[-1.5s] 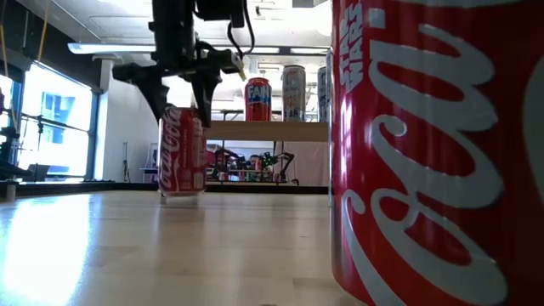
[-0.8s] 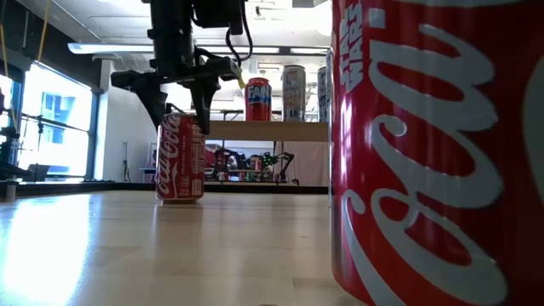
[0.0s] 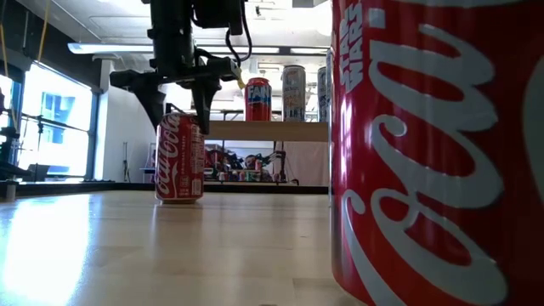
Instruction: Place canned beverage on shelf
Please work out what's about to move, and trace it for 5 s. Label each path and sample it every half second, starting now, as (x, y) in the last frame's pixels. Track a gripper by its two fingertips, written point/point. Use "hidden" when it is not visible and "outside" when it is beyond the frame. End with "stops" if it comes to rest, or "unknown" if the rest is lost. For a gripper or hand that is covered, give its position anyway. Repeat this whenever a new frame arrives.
red Coca-Cola can: (179, 158) (178, 156) (176, 154) (177, 157) (177, 158) (179, 158) (183, 158) (194, 136) (201, 80) (203, 69) (203, 71)
robot's left gripper: (162, 136)/(195, 134) (165, 129)/(202, 126) (159, 131)/(197, 129) (161, 131)/(202, 129) (163, 123)/(208, 119) (164, 145)/(211, 142) (165, 155)/(209, 148) (179, 138)/(212, 130) (187, 69)/(217, 64) (202, 49)/(228, 48) (207, 57)/(229, 60)

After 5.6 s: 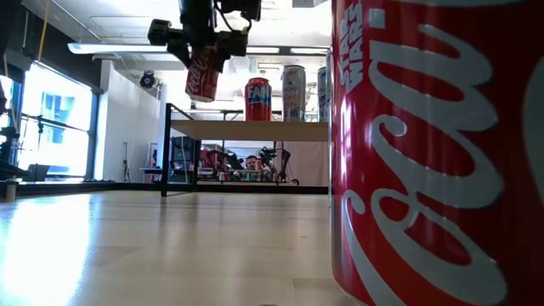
red Coca-Cola can: (204, 73) (208, 85) (213, 93) (217, 99) stops
robot's left gripper: (193, 64)/(215, 67) (198, 79)/(221, 78) (204, 87)/(225, 88) (204, 95)/(224, 97) (209, 101)/(229, 102) (208, 101)/(228, 102) (203, 100)/(227, 102) (204, 102)/(228, 102) (204, 101)/(228, 101) stops

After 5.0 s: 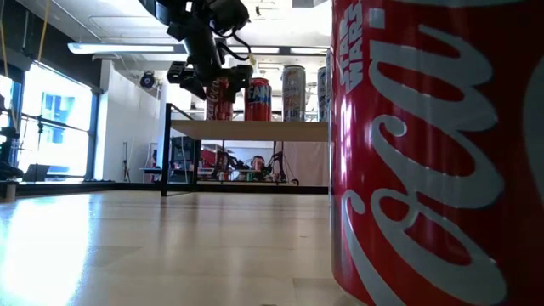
robot's left gripper: (205, 98)/(232, 100) (205, 97)/(235, 99) (201, 91)/(232, 89) (187, 78)/(224, 57) (106, 39)/outside outside outside outside outside outside outside

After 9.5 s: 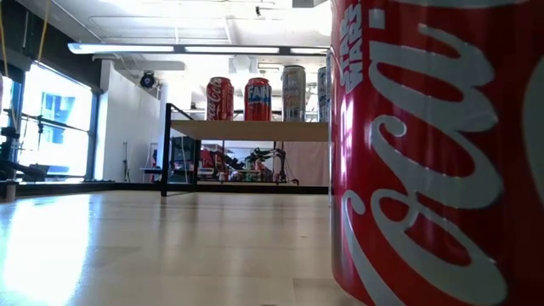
red Fanta strawberry can: (0, 115) (1, 127) (3, 136) (3, 138) (12, 136) (127, 109) (190, 109) (223, 122) (210, 144) (207, 154) (211, 155)
robot's left gripper: outside outside outside outside/(20, 122) outside/(30, 117) (126, 100)/(140, 97) (213, 113)/(219, 106) (234, 120)/(223, 110) (223, 142)/(203, 136) (225, 149)/(194, 149) (229, 147)/(194, 144)

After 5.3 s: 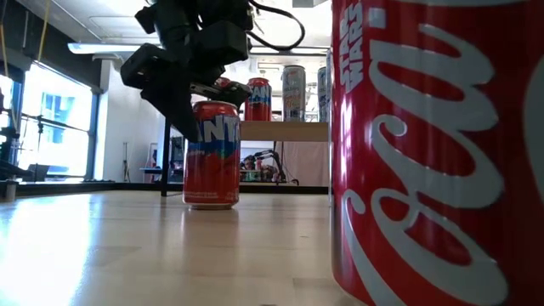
red Fanta strawberry can: (212, 156) (212, 156) (213, 156) (213, 156) (214, 155) (221, 145) (233, 104) (252, 61) (254, 68) (250, 81) (249, 86)
robot's left gripper: (234, 145)/(197, 142) (226, 118)/(209, 99) (214, 96)/(208, 68) (219, 127)/(217, 109) (212, 157)/(213, 145) (220, 149)/(225, 135) (230, 107)/(238, 88) (247, 59)/(260, 43) (245, 71)/(260, 63) (241, 82)/(251, 73) (244, 92)/(250, 83)

